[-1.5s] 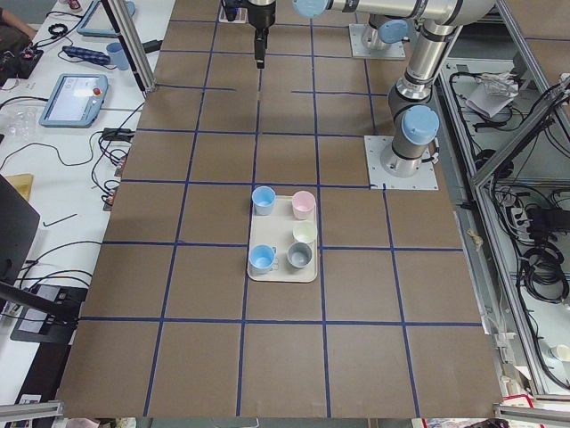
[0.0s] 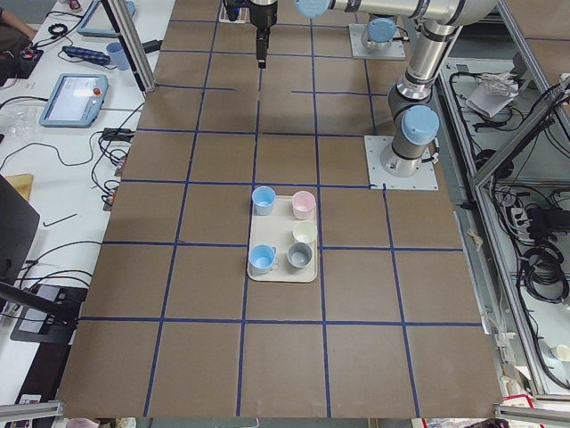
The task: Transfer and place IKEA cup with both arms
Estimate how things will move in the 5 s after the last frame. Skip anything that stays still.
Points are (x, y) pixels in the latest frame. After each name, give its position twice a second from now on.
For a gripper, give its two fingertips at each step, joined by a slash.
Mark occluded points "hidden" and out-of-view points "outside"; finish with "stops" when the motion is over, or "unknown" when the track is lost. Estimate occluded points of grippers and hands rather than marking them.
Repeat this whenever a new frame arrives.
robot's left gripper: (262, 69)/(265, 51) (262, 68)/(265, 50) (262, 69)/(265, 51) (262, 69)/(264, 51) (262, 69)/(265, 51) (262, 69)/(265, 51) (262, 68)/(265, 50) (262, 68)/(265, 50) (263, 65)/(265, 46) (266, 60)/(267, 36) (268, 53)/(266, 23)

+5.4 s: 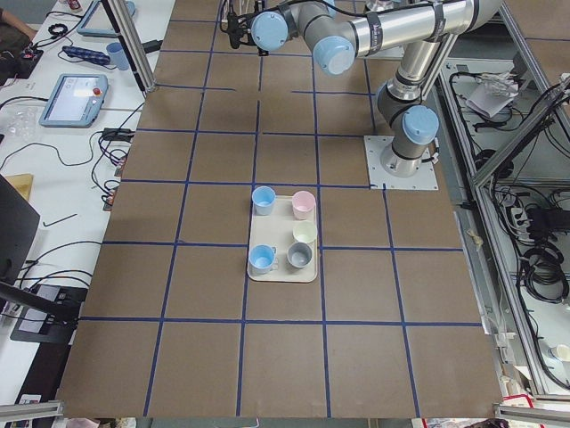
robot's left gripper: (258, 42)/(256, 10) (246, 13)/outside (254, 3)/outside outside outside outside outside outside outside outside outside

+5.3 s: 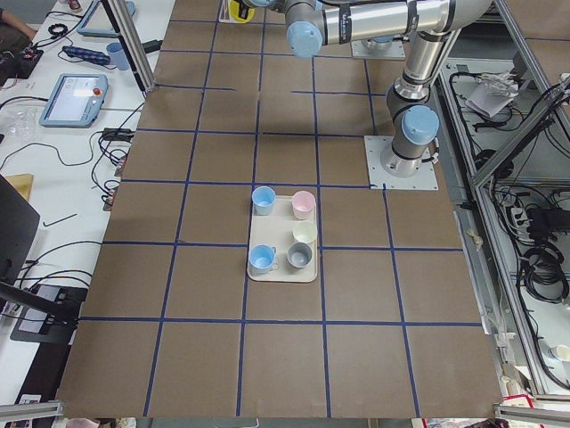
yellow plastic cup: (241, 10) (238, 74) (236, 138) (241, 181) (244, 205) (249, 222) (255, 224) (261, 225) stops
robot's left gripper: outside (232, 65)/(232, 64) (240, 129)/(240, 128) (251, 189)/(251, 189) (251, 213)/(251, 212) (257, 216)/(257, 215) (262, 216)/(263, 215) (261, 222)/(265, 212) (255, 219)/(263, 202) (242, 153)/(249, 136) (247, 85)/(251, 68)

